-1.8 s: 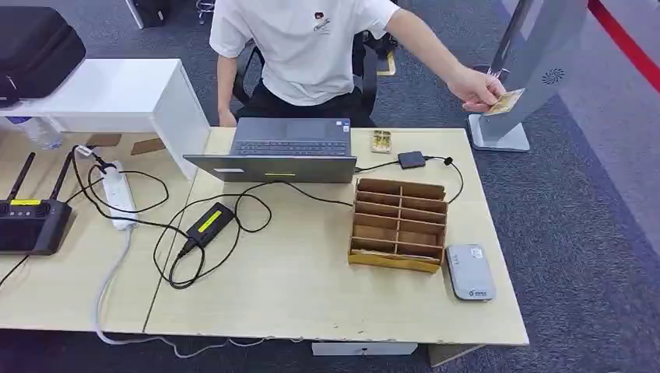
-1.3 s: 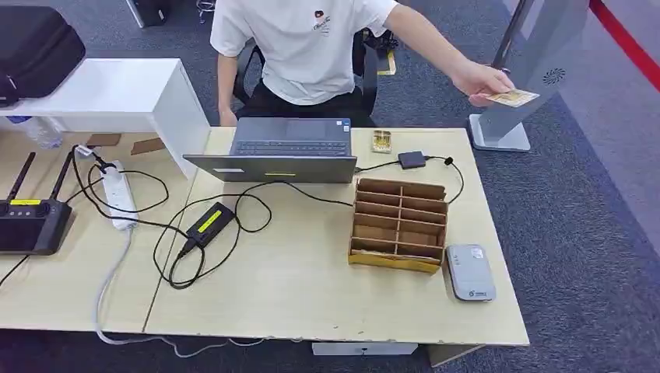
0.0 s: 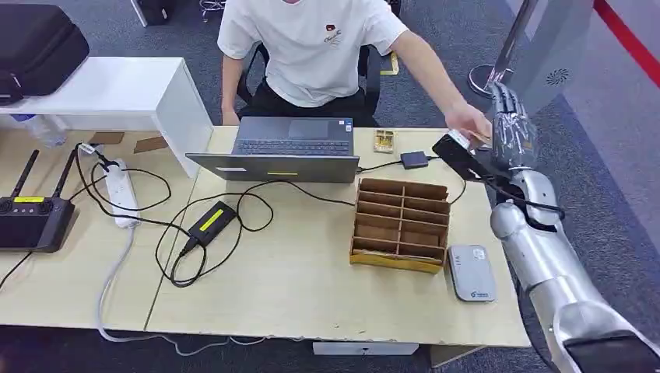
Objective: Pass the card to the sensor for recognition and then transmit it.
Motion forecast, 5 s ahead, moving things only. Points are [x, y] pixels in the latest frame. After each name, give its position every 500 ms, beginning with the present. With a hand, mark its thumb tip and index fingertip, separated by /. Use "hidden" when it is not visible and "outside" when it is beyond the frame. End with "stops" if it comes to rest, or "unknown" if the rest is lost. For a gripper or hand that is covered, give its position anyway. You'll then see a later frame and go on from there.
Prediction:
yellow printed card: [488, 139] [447, 135] [454, 125] [460, 129] [494, 164] [507, 194] [484, 228] [481, 245] [485, 266] [493, 235] [508, 111]
small gold card: hidden hidden hidden hidden [295, 93] [295, 83] [297, 98] [298, 99] [297, 101] [291, 102] [263, 109]
robot hand: [478, 147]/[492, 84] [458, 151]/[472, 88] [454, 131]/[458, 117] [455, 135]/[464, 119] [492, 168]/[502, 156] [504, 197]/[519, 184] [481, 232]/[495, 219] [477, 248]/[490, 236] [481, 269]/[494, 258] [488, 239]/[502, 225] [502, 117]/[516, 98]
human hand on the left: [238, 122]/[231, 131] [237, 122]/[231, 131] [237, 122]/[231, 131] [237, 122]/[231, 131] [291, 92]/[287, 100] [290, 80]/[286, 89] [291, 96]/[290, 106] [295, 95]/[293, 106] [296, 93]/[290, 109] [291, 94]/[285, 110] [264, 102]/[256, 115]
human hand on the right: [483, 137]/[493, 132] [434, 137]/[451, 139] [434, 128]/[451, 124] [372, 68]/[362, 81] [298, 84]/[298, 104] [296, 80]/[301, 90] [301, 90]/[306, 106] [300, 91]/[306, 107] [301, 93]/[306, 110] [307, 90]/[315, 107] [338, 77]/[356, 93]

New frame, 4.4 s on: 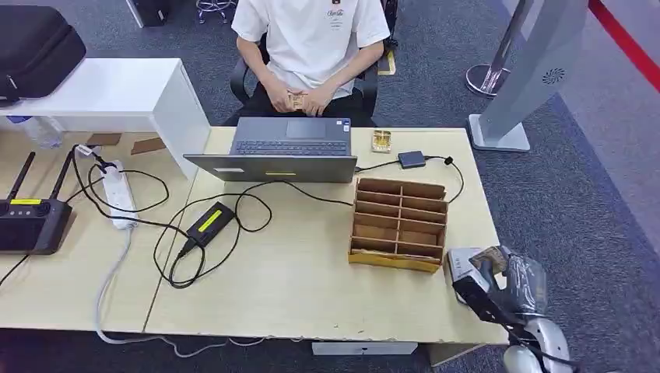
yellow printed card: [490, 260] [505, 136] [475, 88] [440, 95] [331, 71] [310, 80] [306, 81] hidden hidden hidden hidden
small gold card: [297, 101] [269, 108] [257, 111] [256, 111] [257, 95] [290, 85] [303, 83] hidden hidden hidden hidden
robot hand: [486, 264]/[499, 250] [500, 142]/[513, 124] [470, 95]/[482, 75] [437, 104]/[444, 83] [423, 126]/[444, 73] [430, 176]/[452, 108] [442, 240]/[479, 174] [436, 287]/[472, 228] [423, 287]/[437, 233] [415, 276]/[423, 223] [408, 276]/[416, 222]
human hand on the left: [296, 93]/[291, 109] [269, 100]/[262, 114] [258, 104]/[251, 115] [257, 104]/[250, 115] [257, 89]/[257, 104] [289, 78]/[291, 97] [299, 75]/[301, 93] [303, 77]/[306, 93] [303, 76]/[306, 91] [301, 79]/[302, 94] [298, 84]/[301, 98]
human hand on the right: [301, 93]/[306, 110] [332, 79]/[348, 96] [376, 83]/[410, 85] [398, 101]/[430, 99] [330, 63]/[323, 79] [315, 75]/[316, 85] [304, 76]/[308, 87] [304, 76]/[307, 89] [299, 74]/[303, 94] [300, 79]/[301, 100] [301, 80]/[300, 102]

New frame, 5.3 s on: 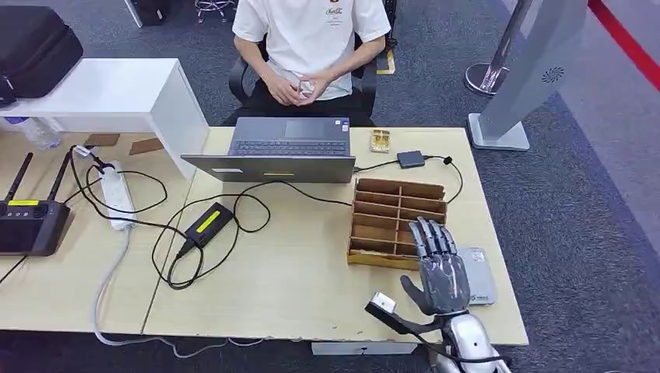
cardboard divider box: [398, 225] [398, 225] [398, 225] [398, 225] [398, 225] [398, 235] [399, 244] stops
gold hotel card: hidden hidden hidden hidden hidden [418, 270] [420, 273] [421, 276] [427, 272] [436, 236] [445, 180]
robot hand: [403, 278]/[411, 224] [402, 275]/[409, 222] [401, 274]/[407, 221] [402, 273]/[409, 218] [404, 265]/[410, 229] [411, 267]/[414, 246] [417, 274]/[418, 255] [419, 277]/[420, 258] [425, 272]/[425, 252] [434, 234]/[432, 211] [441, 176]/[439, 150]
human hand on the left: [297, 88]/[301, 100] [297, 89]/[301, 101] [297, 89]/[300, 102] [297, 90]/[300, 103] [298, 90]/[300, 103] [298, 90]/[300, 103] [298, 90]/[300, 103] [297, 89]/[300, 102] [298, 89]/[301, 102] [289, 97]/[289, 109] [273, 111]/[266, 119]
human hand on the right: [301, 79]/[300, 103] [301, 80]/[300, 104] [301, 81]/[300, 105] [301, 82]/[300, 106] [301, 83]/[301, 106] [301, 83]/[301, 106] [301, 83]/[301, 106] [302, 82]/[301, 106] [302, 82]/[301, 105] [334, 93]/[341, 114] [387, 110]/[408, 129]

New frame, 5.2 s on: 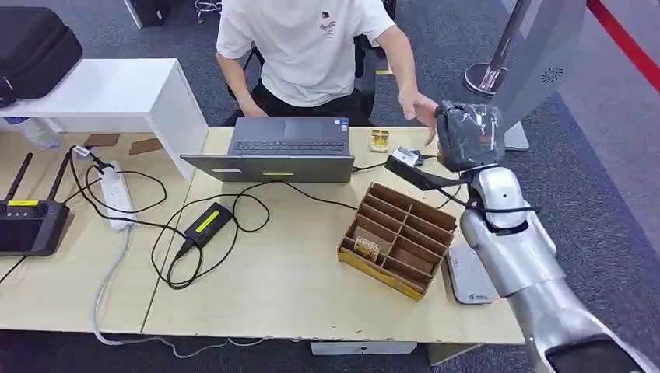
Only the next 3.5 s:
cardboard divider box: [397, 241] [397, 241] [397, 241] [395, 239] [390, 234] stops
gold hotel card: [449, 158] [425, 158] [401, 159] [391, 163] hidden hidden hidden hidden
robot hand: [444, 154]/[441, 126] [425, 134]/[425, 86] [410, 117]/[413, 49] [534, 166]/[549, 99] outside outside outside outside
human hand on the left: [267, 116]/[257, 124] [265, 116]/[256, 124] [264, 116]/[255, 125] [266, 116]/[257, 125] [270, 115]/[260, 125] [277, 113]/[268, 123] [284, 109]/[276, 120] [290, 106]/[285, 118]
human hand on the right: [408, 116]/[434, 135] [405, 141]/[422, 159] [401, 166]/[410, 183] [388, 170]/[394, 189] [370, 123]/[371, 150] [347, 110]/[347, 134] [323, 108]/[323, 126] [300, 106]/[299, 118]

